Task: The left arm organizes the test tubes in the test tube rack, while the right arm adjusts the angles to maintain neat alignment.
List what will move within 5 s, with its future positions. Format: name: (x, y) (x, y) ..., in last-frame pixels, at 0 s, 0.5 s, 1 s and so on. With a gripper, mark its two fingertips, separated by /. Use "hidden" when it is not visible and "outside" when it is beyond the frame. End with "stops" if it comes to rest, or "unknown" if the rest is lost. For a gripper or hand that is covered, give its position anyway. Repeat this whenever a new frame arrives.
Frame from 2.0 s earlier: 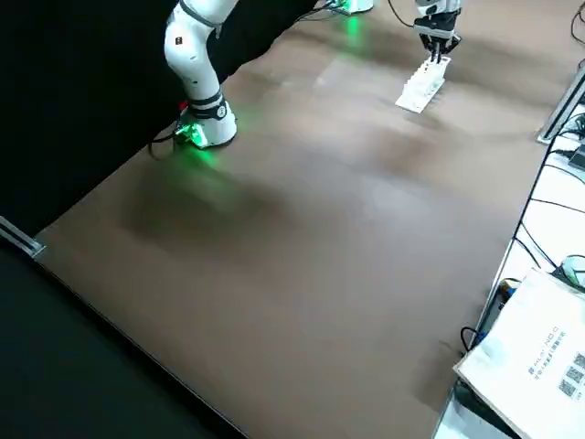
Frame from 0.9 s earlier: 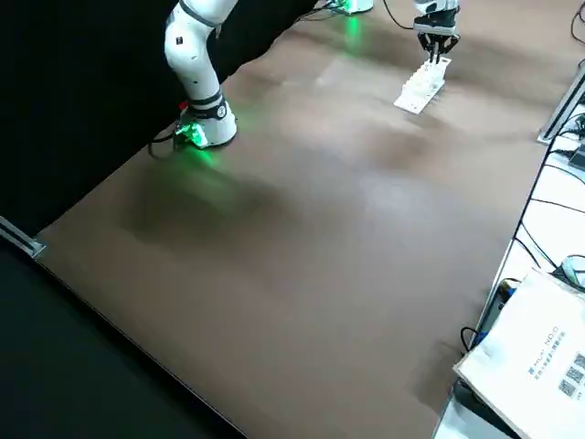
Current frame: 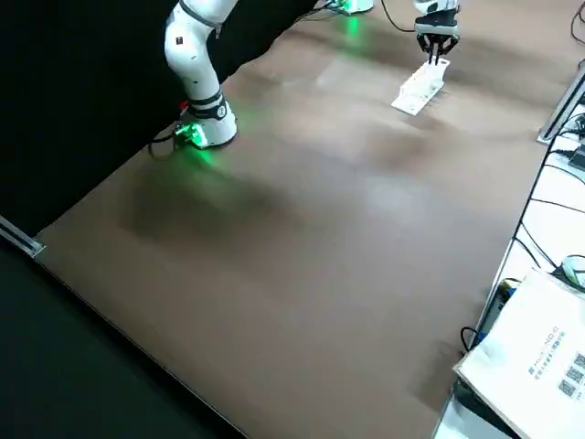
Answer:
black two-finger gripper: (430, 64)/(436, 65) (429, 64)/(436, 65) (429, 64)/(436, 65) (428, 64)/(438, 64) (428, 62)/(441, 63) (433, 53)/(448, 53) (438, 44)/(455, 43) (438, 40)/(457, 36) (421, 51)/(440, 40) (403, 61)/(424, 45) (390, 69)/(411, 48)

